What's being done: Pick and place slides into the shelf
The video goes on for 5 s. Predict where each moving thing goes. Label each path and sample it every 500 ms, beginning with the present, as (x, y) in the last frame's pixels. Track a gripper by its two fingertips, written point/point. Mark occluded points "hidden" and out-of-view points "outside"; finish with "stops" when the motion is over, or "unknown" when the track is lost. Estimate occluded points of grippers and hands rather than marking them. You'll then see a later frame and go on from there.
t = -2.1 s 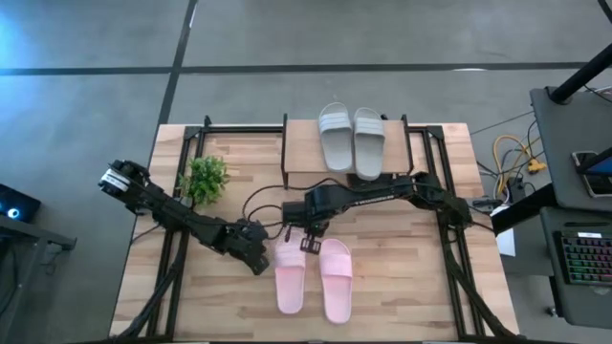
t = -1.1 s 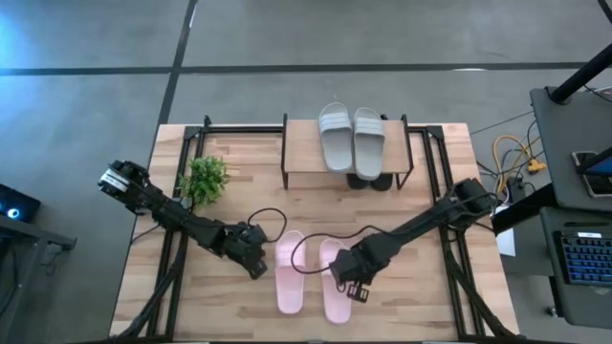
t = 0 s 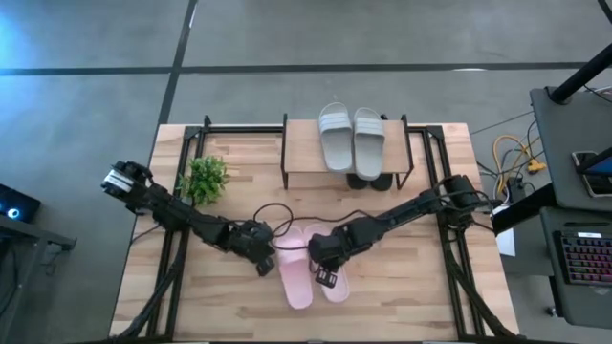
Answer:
pink slide: (295, 268) (298, 252) stops
pink slide: (325, 263) (327, 248) (327, 240) (327, 240) (327, 240) (328, 237) (327, 218) (326, 190) stops
robot's left gripper: (274, 252)/(274, 252) (281, 232)/(281, 233) (281, 219)/(281, 219) (279, 222)/(279, 223) (272, 244)/(272, 244) (270, 249)/(270, 250) (271, 248)/(271, 248) (271, 246)/(271, 247) (275, 250)/(275, 250) (281, 242)/(282, 242) (280, 248)/(280, 248)
robot's right gripper: (323, 267)/(323, 267) (321, 251)/(321, 250) (323, 244)/(323, 243) (328, 258)/(328, 258) (338, 285)/(339, 284) (331, 288)/(331, 288) (324, 255)/(324, 254) (322, 230)/(322, 230) (328, 276)/(328, 275) (319, 289)/(319, 288) (310, 302)/(310, 302)

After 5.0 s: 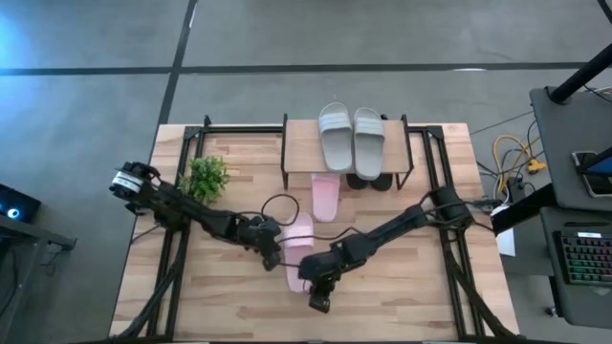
pink slide: (298, 252) (298, 247) (297, 224) (295, 210) (295, 205) (295, 205) (296, 205) (303, 203) (304, 196) (304, 188) (303, 180)
robot's left gripper: (280, 248)/(280, 248) (282, 247)/(282, 248) (283, 244)/(283, 244) (279, 230)/(279, 231) (290, 214)/(290, 214) (286, 212)/(286, 213) (277, 205)/(277, 206) (289, 199)/(289, 199) (276, 201)/(276, 202) (272, 198)/(272, 198) (269, 200)/(269, 201)
robot's right gripper: (310, 302)/(310, 302) (298, 291)/(298, 291) (296, 268)/(296, 268) (298, 241)/(298, 241) (298, 244)/(298, 244) (300, 247)/(301, 246) (301, 245)/(301, 245) (301, 244)/(301, 244) (307, 245)/(307, 245) (302, 199)/(303, 199) (296, 205)/(296, 205)

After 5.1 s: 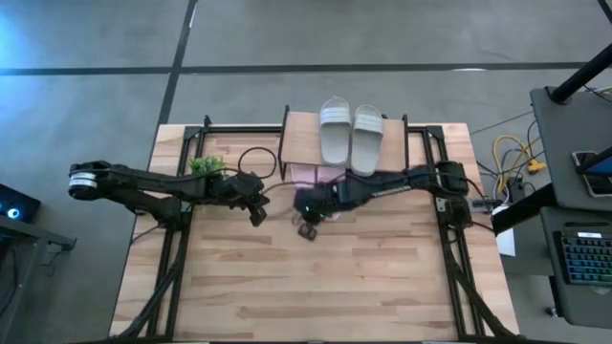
pink slide: (303, 179) (303, 161) stops
pink slide: (331, 189) (331, 186) (330, 163) stops
wooden shoe shelf: (343, 146) (343, 146) (343, 143) (341, 148) (341, 160) (344, 148) stops
grey slide: (335, 132) (335, 132) (334, 130) (333, 137) (333, 150) (335, 136) (336, 130) stops
grey slide: (366, 140) (366, 140) (366, 138) (365, 144) (365, 160) (367, 145) (367, 139) stops
robot's left gripper: (269, 200)/(269, 201) (269, 201)/(269, 201) (268, 200)/(269, 200) (268, 200)/(269, 200) (269, 200)/(269, 200) (269, 205)/(269, 205) (268, 205)/(268, 206) (270, 211)/(271, 211) (272, 214)/(272, 214) (272, 210)/(272, 210) (272, 204)/(272, 205)
robot's right gripper: (301, 213)/(301, 213) (329, 218)/(329, 218) (324, 189)/(325, 189) (317, 199)/(317, 198) (318, 215)/(318, 215) (321, 197)/(321, 196) (316, 215)/(316, 214) (311, 232)/(311, 232) (383, 221)/(383, 221) (367, 223)/(368, 223) (369, 206)/(369, 206)

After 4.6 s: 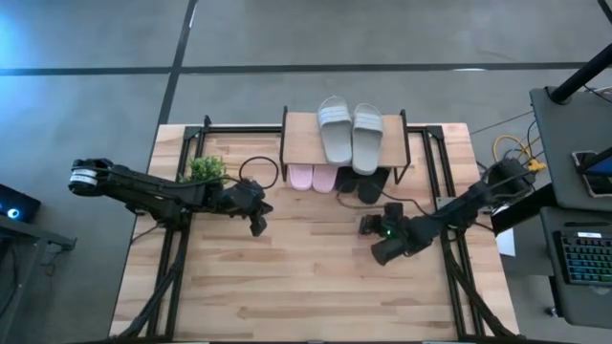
robot's left gripper: (272, 209)/(272, 209) (272, 204)/(272, 204) (272, 203)/(272, 203) (272, 203)/(272, 203) (272, 203)/(272, 203) (272, 203)/(272, 203) (272, 203)/(272, 203) (275, 202)/(275, 203) (282, 199)/(282, 199) stops
robot's right gripper: (366, 218)/(366, 218) (369, 203)/(370, 203) (375, 195)/(376, 195) (354, 199)/(355, 199) (351, 196)/(351, 196) (342, 194)/(343, 194) (347, 191)/(347, 191) (340, 205)/(340, 205) (353, 200)/(353, 200) (365, 177)/(365, 177) (369, 173)/(369, 173)

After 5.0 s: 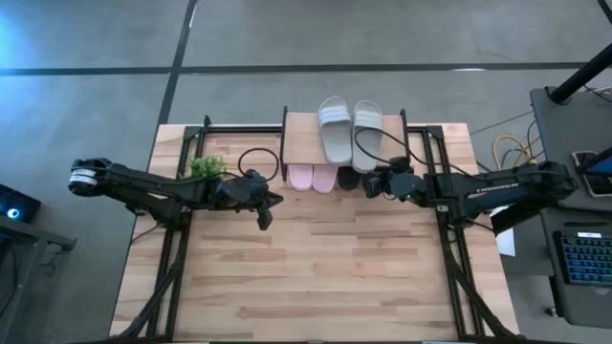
robot's left gripper: (283, 198)/(283, 198) (282, 198)/(283, 198) (283, 198)/(283, 198) (285, 203)/(285, 204) (286, 208)/(286, 208) (290, 207)/(290, 208) (265, 193)/(265, 194) (250, 206)/(250, 206) stops
robot's right gripper: (369, 173)/(369, 173) (367, 168)/(367, 167) (366, 176)/(366, 176) (363, 192)/(363, 192) (386, 192)/(386, 192) (397, 194)/(397, 194) (397, 194)/(397, 194) (396, 190)/(396, 190) (395, 185)/(395, 185) stops

